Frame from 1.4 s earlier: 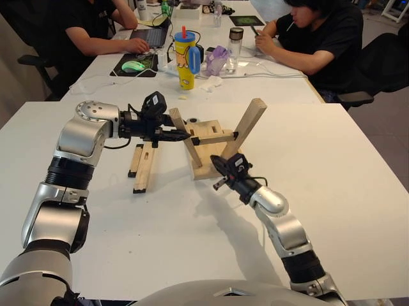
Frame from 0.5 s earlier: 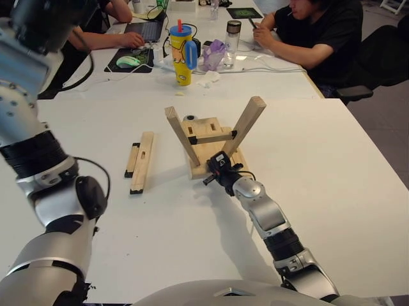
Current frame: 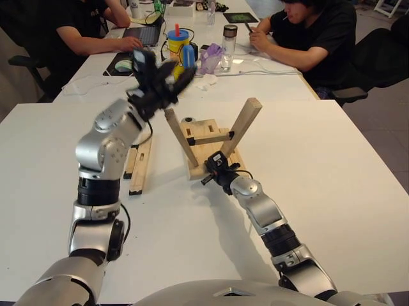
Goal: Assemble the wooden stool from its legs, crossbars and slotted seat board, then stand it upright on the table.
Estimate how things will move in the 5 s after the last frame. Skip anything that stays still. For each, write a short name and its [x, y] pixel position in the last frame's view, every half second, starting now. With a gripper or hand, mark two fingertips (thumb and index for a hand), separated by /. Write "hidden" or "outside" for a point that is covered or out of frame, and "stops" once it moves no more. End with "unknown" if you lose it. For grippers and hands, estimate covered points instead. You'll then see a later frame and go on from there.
short wooden crossbar with black ends: [131, 161] [132, 161] [132, 160] [133, 159] [133, 159] [133, 159] [152, 130] [183, 81] [214, 33] [236, 79] [230, 87]
left gripper: [176, 60]/[196, 68] [152, 97]/[172, 100] [127, 133]/[147, 132] [109, 163]/[128, 158] [116, 164]/[132, 161] [124, 165]/[136, 164] [141, 138]/[154, 141] [166, 91]/[182, 100] [190, 45]/[210, 59] [216, 84]/[226, 99] [213, 89]/[222, 105]
right gripper: [204, 163]/[208, 161] [217, 158]/[220, 157] [230, 154]/[233, 153] [240, 151]/[243, 150] [236, 152]/[240, 151] [233, 153]/[236, 152] [236, 131]/[240, 126] [243, 93]/[248, 82] [251, 55]/[256, 38] [258, 50]/[261, 32] [250, 54]/[265, 50]
person's left hand on the right: [256, 29]/[251, 31] [258, 27]/[253, 29] [260, 25]/[255, 28] [261, 24]/[256, 26] [261, 24]/[256, 26] [261, 24]/[256, 26] [261, 23]/[256, 26] [260, 23]/[255, 26] [259, 23]/[254, 25] [260, 18]/[255, 22] [255, 28]/[253, 35]
person's right hand on the right: [256, 31]/[250, 34] [257, 29]/[252, 33] [259, 27]/[254, 31] [261, 25]/[256, 29] [261, 25]/[255, 29] [261, 25]/[255, 29] [260, 25]/[255, 29] [259, 25]/[254, 29] [258, 24]/[253, 28] [258, 21]/[251, 27] [311, 68]/[307, 71]

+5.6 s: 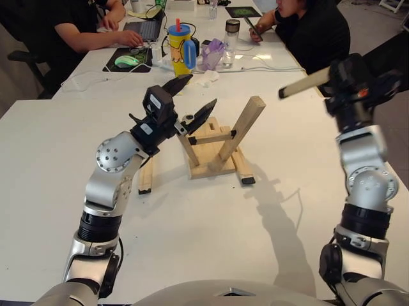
wooden stool seat with two braced legs: [213, 142] [182, 144] [176, 147] stops
short wooden crossbar with black ends: [312, 81] [253, 137] [255, 136] [256, 133] [253, 136] [251, 137] [251, 136] stops
slotted wooden leg with black tip: [239, 156] [244, 156] [246, 154] stops
left gripper: [193, 75]/[217, 99] [164, 76]/[186, 98] [193, 67]/[220, 89] [190, 66]/[218, 88] [189, 66]/[217, 88] [188, 67]/[216, 88] [186, 67]/[214, 87] [183, 68]/[213, 86] stops
right gripper: [334, 62]/[353, 55] [266, 123]/[275, 120] [266, 120]/[275, 117] [266, 115]/[274, 113] [258, 119]/[265, 115] [252, 121]/[258, 117] [251, 120]/[258, 117] [259, 89]/[266, 88] [267, 49]/[272, 46] [266, 50]/[271, 48] [265, 52]/[270, 50]
person's left hand on the left: [139, 38]/[142, 43] [150, 35]/[155, 42] [139, 37]/[143, 43] stops
person's right hand on the left: [104, 23]/[109, 30] [125, 18]/[124, 26] [111, 21]/[109, 28] stops
person's left hand on the right: [253, 29]/[251, 35] [265, 29]/[263, 36] [253, 29]/[252, 35] [254, 28]/[252, 34] [256, 28]/[253, 32] stops
person's right hand on the right: outside outside outside [298, 57]/[294, 55] [273, 38]/[268, 40] [258, 27]/[253, 31] stops

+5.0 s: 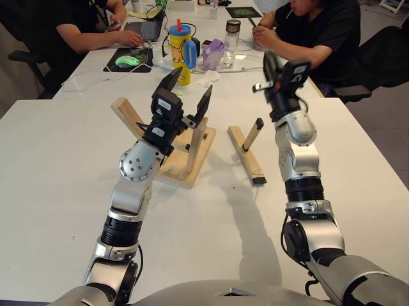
wooden stool seat with two braced legs: [176, 147] [176, 147] [175, 147] [172, 147] [170, 146] [166, 146] [178, 142] [194, 136] [201, 134] stops
short wooden crossbar with black ends: [252, 134] [249, 135] [247, 135] [249, 135] [251, 136] [249, 135] [248, 136] [250, 136] [249, 135] [248, 135] [271, 105]
slotted wooden leg with black tip: [247, 155] [247, 155] [245, 155] [246, 155] [248, 155] [246, 155] [246, 155] [247, 155] [247, 155] [246, 155] [258, 119]
slotted wooden leg with black tip: hidden hidden [134, 163] [132, 161] [130, 158] [127, 157] stops
left gripper: [183, 66]/[212, 84] [182, 66]/[212, 84] [155, 82]/[176, 103] [146, 116]/[162, 135] [137, 151]/[148, 168] [143, 188]/[152, 207] [156, 164]/[166, 180] [167, 151]/[176, 164] [169, 154]/[179, 167] [168, 159]/[179, 172] [170, 149]/[183, 161]
right gripper: [265, 52]/[270, 50] [249, 91]/[253, 89] [204, 99]/[208, 96] [193, 123]/[196, 120] [182, 147]/[184, 144] [209, 162]/[211, 158] [213, 170]/[215, 166] [209, 169]/[211, 166] [234, 161]/[245, 158] [246, 160]/[263, 157] [253, 135]/[271, 133]

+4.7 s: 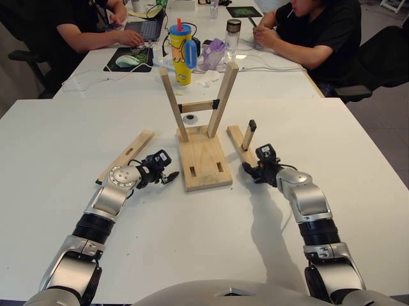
short wooden crossbar with black ends: [249, 135] [287, 86] [327, 30] [261, 84] [249, 105] [235, 107] [215, 109] [196, 112] [198, 129] [205, 141] [214, 148]
slotted wooden leg with black tip: [246, 155] [266, 96] [283, 35] [215, 106] [208, 131] [196, 132] [182, 131] [167, 130] [167, 140] [173, 145] [182, 149]
left gripper: [169, 159]/[180, 172] [171, 141]/[185, 153] [174, 122]/[190, 133] [183, 89]/[189, 93] [181, 90]/[189, 92] [177, 102]/[183, 106] [167, 106]/[173, 113] [158, 111]/[164, 119] [163, 121]/[168, 133] [173, 128]/[176, 143] [183, 134]/[188, 150]
right gripper: [243, 163]/[260, 160] [259, 117]/[278, 116] [272, 65]/[293, 66] [228, 136]/[238, 129] [224, 159]/[233, 149] [223, 169]/[229, 155] [221, 181]/[227, 163] [219, 194]/[224, 171] [213, 189]/[220, 169] stops

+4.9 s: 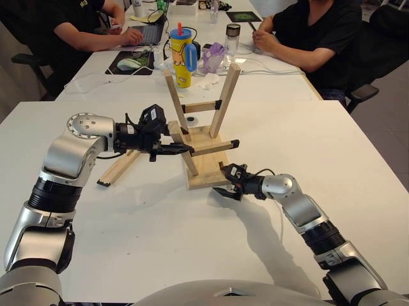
short wooden crossbar with black ends: [215, 148] [209, 150] [203, 152] [199, 154] stops
slotted wooden leg with black tip: [183, 149] [177, 150] [170, 151] [165, 152] stops
slotted wooden leg with black tip: [125, 158] [125, 158] [125, 158] [125, 157] [122, 95] hidden hidden [279, 84] [274, 107] [268, 130] [264, 143]
left gripper: [189, 132]/[193, 149] [161, 144]/[168, 157] [134, 155]/[144, 165] [111, 164]/[123, 171] [105, 119]/[121, 122] [141, 21]/[156, 22] [189, 70]/[204, 76] [217, 127]/[232, 138] [215, 139]/[228, 152] [214, 151]/[225, 166] [209, 162]/[220, 183]
right gripper: [212, 187]/[220, 168] [207, 189]/[216, 170] [203, 191]/[213, 173] [203, 188]/[214, 171] [232, 180]/[246, 168] [261, 129]/[270, 122] [269, 110]/[278, 109] [275, 105]/[281, 107] [285, 105]/[281, 106] [296, 105]/[281, 105] [282, 125]/[276, 120]
person's left hand on the left: [137, 33]/[142, 38] [132, 31]/[138, 34] [126, 28]/[133, 30] [122, 26]/[130, 27] [124, 26]/[132, 27] outside outside [124, 25]/[132, 27] stops
person's right hand on the left: [112, 24]/[113, 31] [107, 24]/[106, 30] [102, 25]/[99, 29] [98, 26]/[93, 28] [100, 26]/[95, 29] outside outside [101, 25]/[98, 29] stops
person's left hand on the right: [258, 31]/[254, 34] [256, 29]/[253, 34] [255, 28]/[253, 34] stops
person's right hand on the right: [258, 31]/[252, 34] [264, 30]/[258, 35] [270, 30]/[264, 36] [289, 36]/[283, 43] [356, 77]/[354, 87] [371, 79]/[370, 89] [371, 75]/[370, 85] [371, 72]/[370, 83] [371, 72]/[370, 82] [370, 71]/[371, 82] [353, 77]/[354, 87]

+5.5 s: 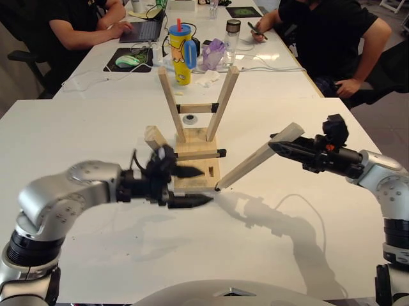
wooden stool seat with two braced legs: [197, 136] [197, 133] [196, 131] [196, 131] [195, 134] [194, 136] [196, 136] [197, 136] [195, 136] [189, 138] [183, 138]
short wooden crossbar with black ends: [199, 154] [199, 151] [200, 148] [199, 148] [196, 152] [194, 155] [195, 155] [197, 155] [195, 155] [186, 157] [178, 157]
slotted wooden leg with black tip: [165, 152] [166, 149] [166, 146] [166, 146] [161, 150] [158, 152] [160, 152] [162, 151] [159, 152] [151, 154] [144, 153]
slotted wooden leg with black tip: [259, 157] [251, 149] [244, 142] [244, 142] [245, 151] [249, 148] [250, 147] [243, 147] [234, 146] [219, 150] [208, 150]
left gripper: [204, 173]/[214, 199] [203, 176]/[216, 200] [202, 177]/[216, 198] [199, 169]/[213, 187] [195, 175]/[208, 193] [192, 178]/[206, 196] [193, 177]/[208, 197] [195, 177]/[209, 196] [196, 175]/[211, 194] [195, 175]/[211, 193] [190, 174]/[206, 190]
right gripper: [268, 144]/[270, 135] [257, 141]/[259, 129] [249, 138]/[249, 123] [250, 139]/[249, 124] [256, 150]/[255, 135] [260, 148]/[258, 133] [260, 147]/[258, 131] [249, 147]/[247, 131] [236, 147]/[235, 130] [215, 150]/[216, 134] [201, 152]/[202, 136]
person's left hand on the right: [256, 26]/[252, 34] [256, 26]/[252, 34] [256, 26]/[253, 34] [256, 26]/[253, 34] [254, 27]/[251, 34] [254, 28]/[252, 34] [257, 29]/[255, 35] [259, 30]/[257, 36] [255, 29]/[253, 36] [250, 30]/[248, 37] [248, 33]/[246, 40]
person's right hand on the right: [336, 83]/[337, 92] [353, 84]/[354, 94] [368, 85]/[369, 95] [368, 84]/[370, 93] [352, 84]/[355, 95] [348, 84]/[350, 93] outside outside outside [342, 84]/[344, 95] [341, 86]/[343, 96]

